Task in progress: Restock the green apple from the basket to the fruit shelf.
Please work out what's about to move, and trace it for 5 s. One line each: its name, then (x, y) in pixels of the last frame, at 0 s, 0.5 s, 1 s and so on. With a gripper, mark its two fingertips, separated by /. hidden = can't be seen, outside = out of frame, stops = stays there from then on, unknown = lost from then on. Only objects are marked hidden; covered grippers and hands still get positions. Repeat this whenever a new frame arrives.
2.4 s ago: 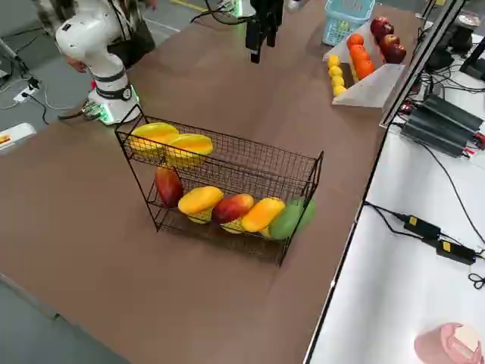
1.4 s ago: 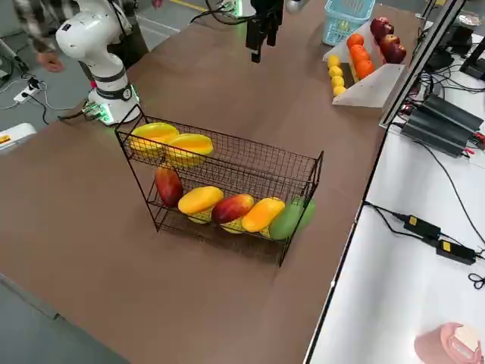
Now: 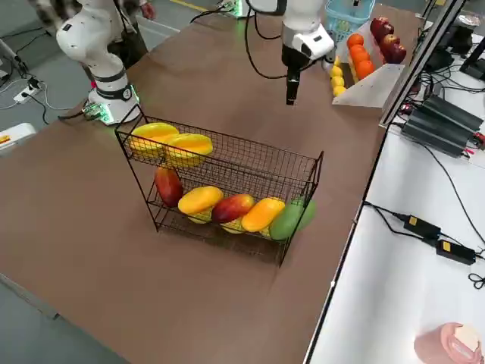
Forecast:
green apple: (343, 27) (343, 27) (343, 27) (343, 27) (343, 27) (343, 26) (346, 13) hidden hidden hidden (308, 13)
robot's left gripper: (356, 3)/outside (350, 17)/(352, 11) (345, 22)/(347, 16) (345, 23)/(347, 17) (345, 28)/(347, 21) (344, 30)/(346, 24) (347, 18)/(349, 13) outside outside outside (324, 8)/(316, 12)
robot's right gripper: (289, 103)/(292, 82) (313, 97)/(300, 75) (330, 81)/(311, 67) (328, 60)/(309, 47) (317, 46)/(296, 35) (318, 39)/(296, 30) (317, 43)/(295, 33) (315, 38)/(293, 30) stops

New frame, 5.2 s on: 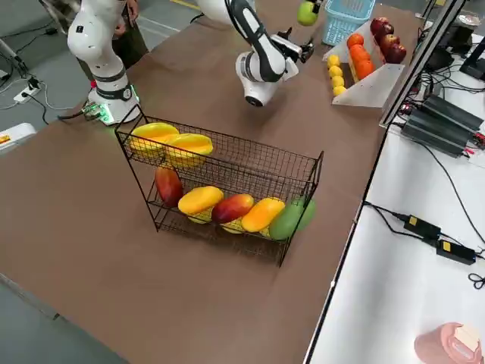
green apple: (308, 13) (304, 21) (299, 26) (294, 28) (296, 32) (299, 36) (301, 39) hidden hidden hidden hidden
robot's left gripper: (316, 9)/(309, 13) (313, 20)/(306, 22) (304, 22)/(298, 24) (301, 24)/(295, 26) (305, 24)/(299, 27) (324, 9)/(316, 10) outside outside outside outside outside
robot's right gripper: (311, 39)/(292, 30) (308, 36)/(288, 27) (305, 33)/(285, 24) (303, 32)/(287, 24) (303, 29)/(287, 21) (306, 37)/(289, 28) (313, 49)/(295, 42) (320, 56)/(299, 49) (321, 65)/(299, 60) (323, 71)/(298, 69) (319, 75)/(291, 75)

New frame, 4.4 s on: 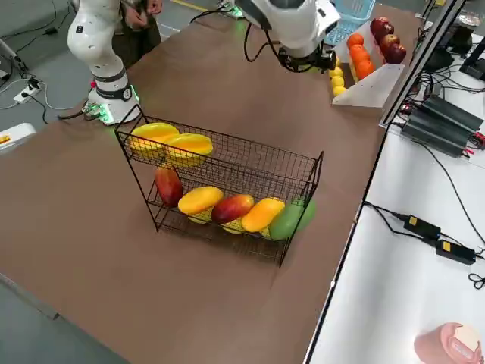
green apple: hidden hidden hidden (274, 81) (263, 102) (253, 122) (248, 137) (252, 146) (249, 154) (247, 162) (246, 166)
robot's right gripper: (323, 70)/(298, 68) (320, 74)/(293, 73) (312, 79)/(282, 78) (289, 97)/(257, 91) (259, 111)/(226, 101) (254, 137)/(221, 126) (262, 159)/(230, 147) (264, 165)/(232, 153) (267, 167)/(231, 153) (268, 166)/(230, 151) (257, 146)/(230, 126)

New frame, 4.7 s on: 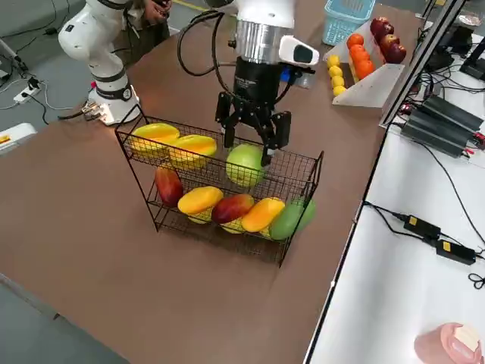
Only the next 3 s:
robot's right gripper: (264, 164)/(230, 147) (256, 136)/(236, 115) (269, 121)/(263, 99) (277, 102)/(282, 79) (267, 60)/(279, 41) (244, 61)/(257, 43) (248, 74)/(259, 57)

